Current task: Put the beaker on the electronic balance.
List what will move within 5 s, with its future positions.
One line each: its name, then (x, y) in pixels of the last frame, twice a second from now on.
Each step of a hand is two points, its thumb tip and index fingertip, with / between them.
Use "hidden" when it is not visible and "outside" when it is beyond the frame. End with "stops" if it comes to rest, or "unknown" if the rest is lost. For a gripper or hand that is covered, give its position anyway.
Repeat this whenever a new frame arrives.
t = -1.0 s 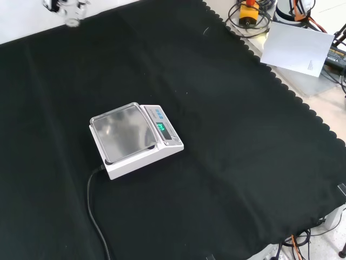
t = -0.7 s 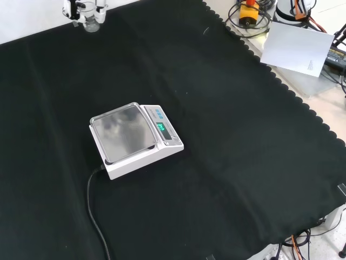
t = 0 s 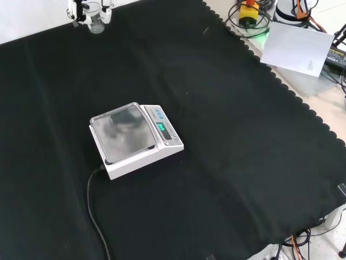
clear glass beaker: (94, 18) (91, 24) (86, 34) (87, 48) (79, 54) (77, 52) (86, 62) (111, 94) (113, 91) (114, 95) (113, 102)
white five-fingered robot hand: (103, 17)/(88, 21) (99, 23)/(85, 27) (96, 31)/(82, 36) (97, 45)/(84, 51) (88, 50)/(76, 56) (86, 48)/(74, 54) (94, 57)/(83, 66) (118, 88)/(110, 99) (120, 84)/(114, 96) (121, 89)/(115, 101) (119, 95)/(114, 107)

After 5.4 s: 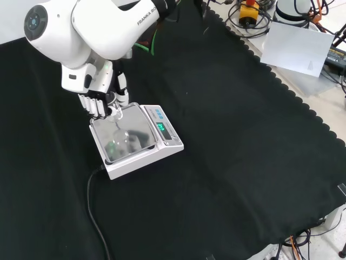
clear glass beaker: (112, 107) (107, 105) (102, 104) (102, 106) (121, 113) (129, 113) (129, 112) (127, 111) stops
white five-fingered robot hand: (118, 100)/(113, 112) (114, 99)/(108, 111) (109, 98)/(103, 110) (109, 99)/(104, 111) (127, 106)/(122, 120) (138, 111)/(133, 124) (139, 107)/(131, 119) (137, 100)/(126, 111) (139, 89)/(124, 102) (140, 70)/(134, 77) (139, 54)/(135, 58)

